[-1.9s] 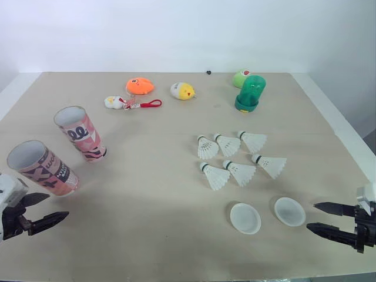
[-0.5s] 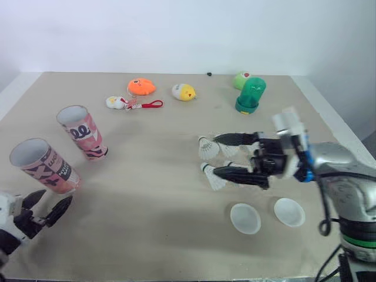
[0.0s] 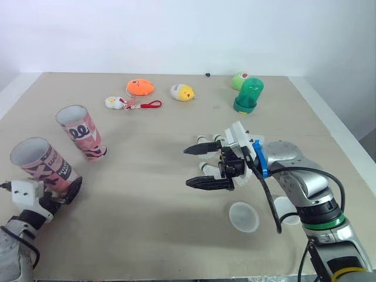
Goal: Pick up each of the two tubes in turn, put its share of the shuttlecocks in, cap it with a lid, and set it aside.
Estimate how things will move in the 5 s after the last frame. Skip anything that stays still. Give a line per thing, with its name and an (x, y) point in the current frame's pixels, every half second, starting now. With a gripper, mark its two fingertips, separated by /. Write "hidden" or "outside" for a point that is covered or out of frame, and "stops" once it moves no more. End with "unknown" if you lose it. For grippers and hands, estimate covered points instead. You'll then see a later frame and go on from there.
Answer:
pink and navy shuttlecock tube: (48, 167) (51, 160) (59, 167) (95, 177) (106, 180) (107, 181) (107, 181) (109, 181) (111, 181) stops
pink patterned shuttlecock tube: (82, 134) (82, 134) (81, 134) (75, 136) stops
white shuttlecock: (214, 175) (214, 175) (214, 175) (211, 175) (203, 175) (171, 172) (140, 169) hidden hidden hidden hidden
white shuttlecock: (206, 147) (206, 147) (205, 147) (202, 147) (201, 147) (201, 147) (201, 146) (201, 146) (201, 146) (200, 147) (192, 143)
left gripper: (54, 176)/(82, 177) (56, 167)/(83, 168) (62, 176)/(85, 183) (88, 184)/(92, 205) (93, 186)/(97, 206) (94, 186)/(98, 206) (95, 186)/(99, 206) (97, 186)/(101, 206) (100, 186)/(104, 206) stops
right gripper: (183, 152)/(186, 183) (179, 149)/(180, 179) (201, 167)/(197, 196) (217, 183)/(201, 202) (206, 174)/(183, 184) (176, 169)/(161, 179) (146, 165)/(140, 175) (152, 158)/(143, 168) (180, 149)/(164, 161) (195, 146)/(175, 154) (189, 146)/(177, 150)

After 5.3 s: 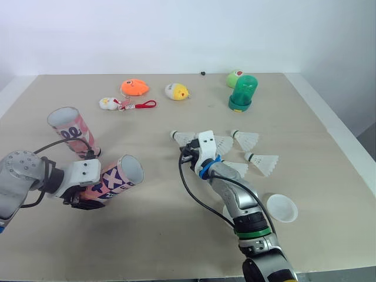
pink and navy shuttlecock tube: (112, 180) (114, 179) (115, 178) (116, 178) (117, 179) (117, 179) (118, 179) (118, 179) (119, 178) stops
white shuttlecock: (184, 139) (160, 152) (137, 165) (132, 170) (132, 170) (133, 170) (133, 170) (133, 170) hidden hidden hidden
white shuttlecock: (233, 170) (234, 170) (234, 170) hidden (234, 170) (231, 169) (228, 168) (209, 155) (158, 161) (138, 167) hidden
left gripper: (101, 186)/(106, 206) (103, 184)/(108, 204) (106, 183)/(110, 203) (106, 183)/(110, 203) (106, 183)/(111, 203) (107, 184)/(112, 204) (108, 184)/(113, 204) (108, 184)/(113, 204) (109, 183)/(114, 203) (109, 183)/(114, 203) (111, 181)/(116, 200)
right gripper: (186, 145)/(180, 148) (168, 156)/(164, 161) (151, 167)/(147, 173) (185, 141)/(173, 171) (242, 173)/(221, 192) (235, 173)/(220, 183) (228, 172)/(220, 174) (208, 160)/(204, 162) (161, 167)/(158, 171) (150, 152)/(150, 161) (133, 160)/(133, 165)

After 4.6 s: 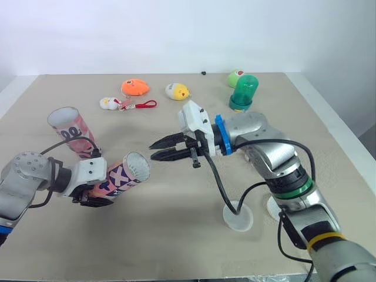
pink and navy shuttlecock tube: (120, 177) (120, 176) (135, 165) (154, 157) (172, 153) (172, 156) (173, 158) stops
pink patterned shuttlecock tube: (75, 135) (75, 135) (71, 136) (73, 135) (76, 135) (77, 139) (78, 141) stops
white shuttlecock: (136, 167) hidden (152, 147) (160, 144) (172, 139) (172, 141) (173, 144) (173, 145) hidden hidden hidden
white round plastic lid: (238, 216) (238, 216) (236, 216) (237, 216) (239, 215) (240, 214) (235, 205) (202, 162) (173, 133) (175, 139) (175, 142)
left gripper: (109, 183)/(114, 203) (112, 180)/(117, 200) (129, 172)/(135, 192) (151, 165)/(161, 182) (172, 160)/(187, 172) (172, 163)/(187, 175) (171, 166)/(187, 177) stops
right gripper: (149, 147)/(150, 157) (129, 163)/(128, 167) (156, 152)/(156, 156) (190, 158)/(193, 174) (224, 182)/(232, 214) (228, 192)/(232, 208) (226, 191)/(227, 194) (195, 147)/(195, 151) (166, 118)/(167, 122) (168, 126)/(169, 130) (168, 130)/(168, 134)

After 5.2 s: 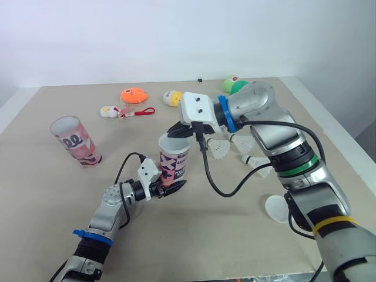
pink and navy shuttlecock tube: (174, 160) (171, 160) (171, 161) (172, 161) (173, 162) (174, 164) (172, 167) (155, 170) (154, 169) (155, 168) (157, 167)
pink patterned shuttlecock tube: (77, 143) (76, 143) (75, 144) (76, 143) (76, 144) (77, 145) (73, 145) (59, 148) (57, 148) (57, 146) (57, 145)
white shuttlecock: (259, 165) (257, 165) (257, 165) (259, 165) (260, 166) (259, 168) (260, 168) (252, 165) stops
white round plastic lid: (175, 143) (171, 143) (171, 144) (172, 144) (174, 145) (174, 148) (172, 152) (153, 156) (150, 156) (152, 155) (153, 154)
left gripper: (171, 169)/(187, 180) (170, 169)/(186, 180) (169, 169)/(185, 181) (171, 169)/(187, 181) (171, 170)/(187, 182) (171, 172)/(187, 185) (168, 172)/(184, 190) (150, 174)/(157, 198) (147, 176)/(152, 201) (148, 178)/(154, 203) (148, 180)/(155, 206)
right gripper: (167, 132)/(167, 136) (163, 133)/(164, 137) (163, 132)/(163, 135) (166, 119)/(167, 123) (171, 145)/(173, 148) (173, 141)/(174, 149) (182, 120)/(181, 146) (186, 160)/(180, 186) (180, 168)/(172, 194) (171, 167)/(163, 195) (163, 166)/(154, 195)

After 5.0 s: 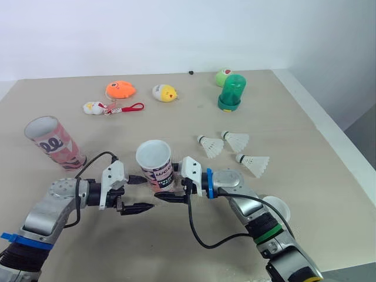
pink and navy shuttlecock tube: (157, 167) (163, 164) (277, 126) (328, 141) (332, 148) (332, 149) (332, 150) (338, 156) (335, 155) stops
pink patterned shuttlecock tube: (57, 145) (58, 144) (67, 141) (69, 142) (70, 142) (69, 142) (68, 142) (75, 137) (78, 134) (79, 131) (80, 129)
white shuttlecock: (254, 164) (254, 164) (261, 166) (260, 164) (259, 163) (259, 163) (258, 163) (267, 166) stops
white round plastic lid: (153, 154) (161, 153) (295, 104) (349, 122) (349, 131) (348, 132) (347, 134) (358, 140) stops
left gripper: (148, 180)/(155, 206) (144, 164)/(150, 190) (196, 144)/(205, 172) (228, 145)/(239, 173) (220, 149)/(232, 176) (194, 146)/(208, 168) (168, 143)/(185, 160) (98, 154)/(124, 156) (68, 157)/(96, 153) (76, 144)/(104, 141) (78, 139)/(105, 136)
right gripper: (163, 166)/(154, 195) (167, 166)/(156, 189) (263, 135)/(244, 148) (314, 146)/(294, 154) (309, 151)/(289, 162) (280, 148)/(262, 165) (251, 146)/(235, 168) (189, 147)/(181, 174) (173, 142)/(165, 168) stops

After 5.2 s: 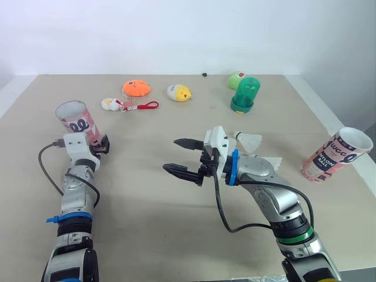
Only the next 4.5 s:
pink patterned shuttlecock tube: (81, 128) (81, 127) (96, 136) (112, 145) (125, 154) (127, 163) (130, 172) (132, 171) (135, 170) (137, 168)
white shuttlecock: (266, 164) (266, 164) (265, 164) (265, 164) (265, 164) (267, 164) (268, 164) (241, 153) (214, 142) (162, 155)
left gripper: (79, 137)/(106, 135) (81, 136)/(105, 134) (95, 144)/(112, 150) (109, 152)/(120, 165) (120, 160)/(125, 179) (119, 168)/(124, 187) (119, 176)/(122, 194) (121, 175)/(125, 194) (123, 175)/(127, 194) (125, 174)/(130, 193)
right gripper: (173, 142)/(163, 166) (173, 141)/(162, 166) (200, 145)/(185, 166) (228, 149)/(209, 167) (252, 153)/(230, 167) (262, 159)/(238, 169) (272, 164)/(246, 172) (242, 156)/(227, 161) (211, 147)/(207, 150) (166, 156)/(158, 168)

